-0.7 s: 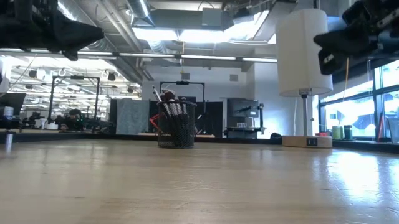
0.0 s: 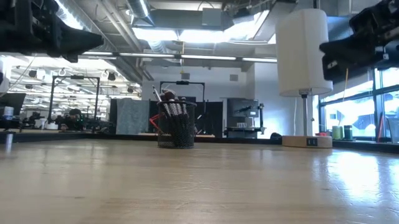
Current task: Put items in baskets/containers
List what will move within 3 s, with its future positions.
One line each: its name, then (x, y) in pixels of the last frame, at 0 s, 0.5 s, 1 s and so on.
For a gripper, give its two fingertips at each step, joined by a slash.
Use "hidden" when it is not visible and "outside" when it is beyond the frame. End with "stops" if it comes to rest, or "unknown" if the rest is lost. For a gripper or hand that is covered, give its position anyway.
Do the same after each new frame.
robot's left gripper: (104, 42)/(102, 40) (103, 49)/(100, 47) stops
robot's right gripper: (322, 44)/(322, 44) (317, 60)/(315, 61) (313, 64)/(312, 65) stops

